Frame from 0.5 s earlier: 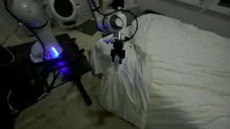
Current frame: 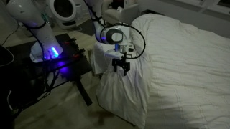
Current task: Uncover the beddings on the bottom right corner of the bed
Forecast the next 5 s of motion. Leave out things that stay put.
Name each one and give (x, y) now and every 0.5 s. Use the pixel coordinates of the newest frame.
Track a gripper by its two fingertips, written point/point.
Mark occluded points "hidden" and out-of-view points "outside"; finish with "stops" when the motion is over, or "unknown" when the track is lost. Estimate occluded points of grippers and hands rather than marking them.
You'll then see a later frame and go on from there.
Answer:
gripper: (125, 75)/(116, 71) (130, 75)/(120, 73) (131, 68)/(121, 68) (130, 68)/(122, 68) (126, 69)/(123, 68) (123, 65)/(122, 64) (126, 54)/(125, 54) (134, 48)/(133, 47) (140, 44)/(139, 44) (138, 46)/(138, 46) (140, 44)/(140, 44)

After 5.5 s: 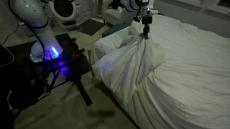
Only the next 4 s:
gripper: (146, 40)/(147, 40) (153, 37)/(154, 37) (156, 36)/(157, 36) (153, 37)/(156, 37) (147, 35)/(151, 35) (137, 42)/(140, 43) (133, 41)/(136, 42) (134, 39)/(137, 38) (126, 38)/(130, 36)

